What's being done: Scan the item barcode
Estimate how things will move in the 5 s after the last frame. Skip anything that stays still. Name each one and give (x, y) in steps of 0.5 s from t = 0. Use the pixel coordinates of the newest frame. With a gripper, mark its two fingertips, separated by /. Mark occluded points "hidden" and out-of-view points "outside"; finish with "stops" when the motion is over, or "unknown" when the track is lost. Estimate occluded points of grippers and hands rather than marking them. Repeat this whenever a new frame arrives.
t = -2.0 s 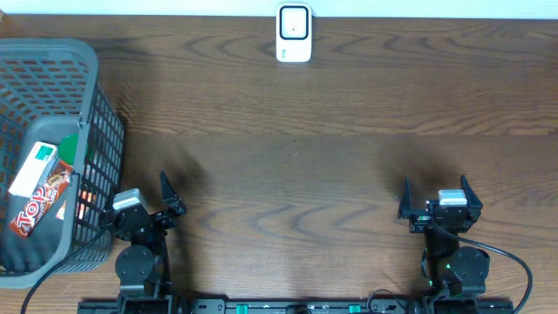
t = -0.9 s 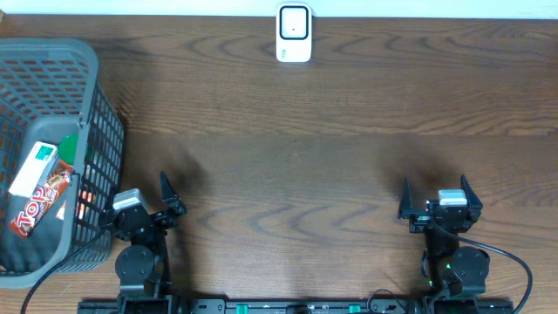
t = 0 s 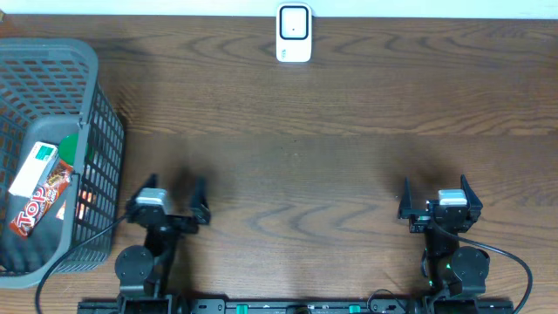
robot's left gripper: (158, 175)/(200, 178) (188, 138)/(229, 163) (28, 98)/(81, 66) outside/(44, 96) (24, 149)/(57, 109) (38, 157)/(68, 121) (52, 165)/(80, 131) (61, 171)/(88, 139) (71, 176)/(95, 143) (75, 169)/(92, 147) (50, 153)/(68, 127)

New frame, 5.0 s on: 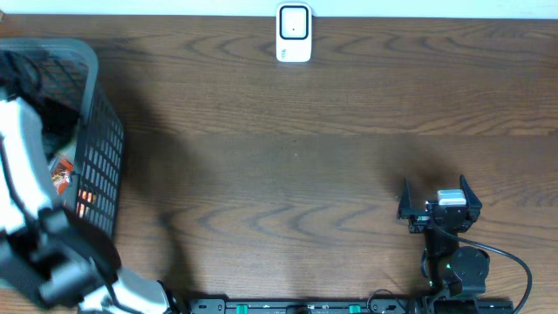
green-lidded jar: (65, 143) (87, 98) (233, 117) (258, 136) (282, 156) (307, 175) stops
robot's left gripper: (50, 153)/(68, 127) (66, 114)/(87, 82) (214, 115)/(245, 104) (280, 152)/(306, 161) (311, 164)/(327, 185) (304, 162)/(313, 192) (274, 139)/(288, 174) (133, 92)/(193, 92) outside (38, 211)/(67, 172) (64, 214)/(91, 180)

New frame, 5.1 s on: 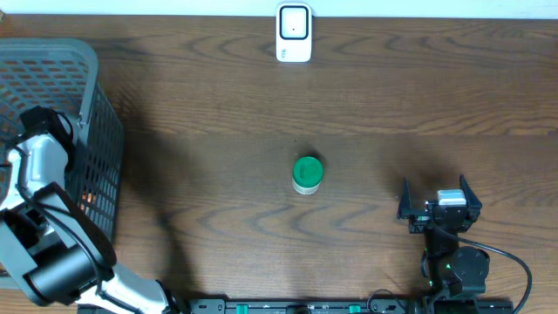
small orange packet: (75, 207) (74, 207) (70, 205) (59, 197) hidden hidden (62, 156) (62, 156) (62, 156) (62, 156) hidden
robot's left gripper: (66, 215)/(93, 182) (64, 219)/(91, 185) (75, 213)/(84, 203) (49, 181)/(57, 169) (96, 138)/(106, 125) (40, 150)/(72, 101) outside/(10, 121) (40, 181)/(57, 140) (49, 170)/(64, 131) (59, 175)/(74, 140) (63, 175)/(74, 154)

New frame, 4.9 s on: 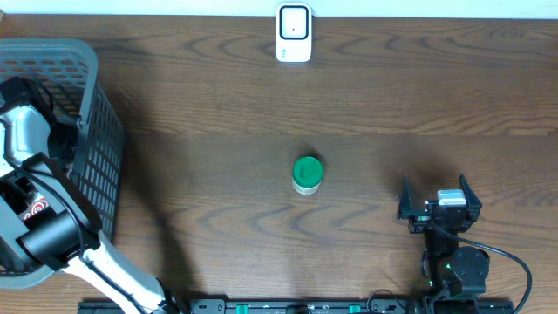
small orange packet: hidden (60, 140) (119, 134) (214, 150) (243, 173) (249, 177) stops
robot's left gripper: (62, 172)/(73, 151) (3, 144)/(14, 115) (115, 159)/(134, 134) (214, 161)/(238, 149) (233, 175)/(261, 165) (201, 123)/(248, 107) outside (6, 215)/(7, 162) (28, 214)/(22, 169) (49, 224)/(44, 184) (54, 223)/(49, 185)

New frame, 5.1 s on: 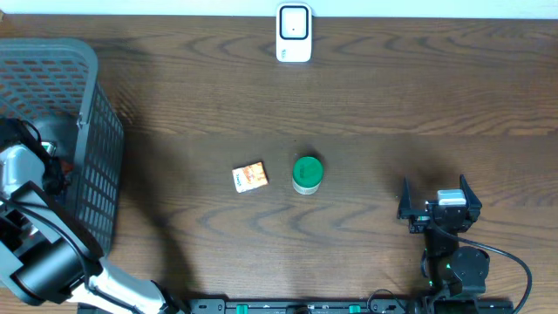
red candy bar: (44, 201) (47, 201) (49, 201) (51, 201) (52, 201) (52, 200) (51, 196) (47, 182) (75, 152) (209, 143) (272, 162)
robot's left gripper: (53, 222)/(48, 184) (48, 202)/(48, 200) (55, 204)/(55, 203) (20, 178)/(18, 167) (34, 211)/(33, 169) (57, 214)/(59, 179) (57, 199)/(57, 196) (35, 177)/(35, 174) (88, 152)/(88, 150) (232, 143)/(234, 142) (270, 167)/(272, 166)

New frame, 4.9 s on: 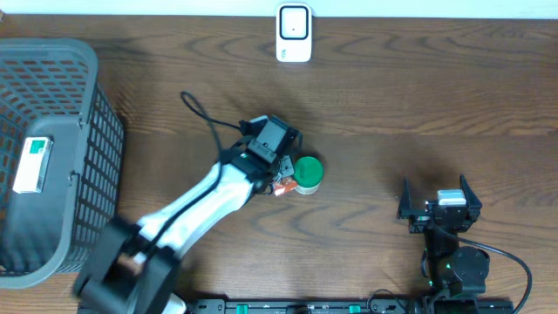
white and green box: (32, 165) (32, 165) (32, 165) (32, 165) (32, 165) hidden hidden hidden (45, 160) (54, 154) (54, 154)
robot's left gripper: (273, 163)/(275, 162) (254, 162)/(282, 156) (68, 150)/(106, 113) outside (13, 181)/(18, 165) (25, 164)/(25, 162) (15, 167)/(15, 166) (13, 181)/(13, 180) (31, 179)/(31, 177) (58, 164)/(60, 153) (27, 141)/(46, 110)

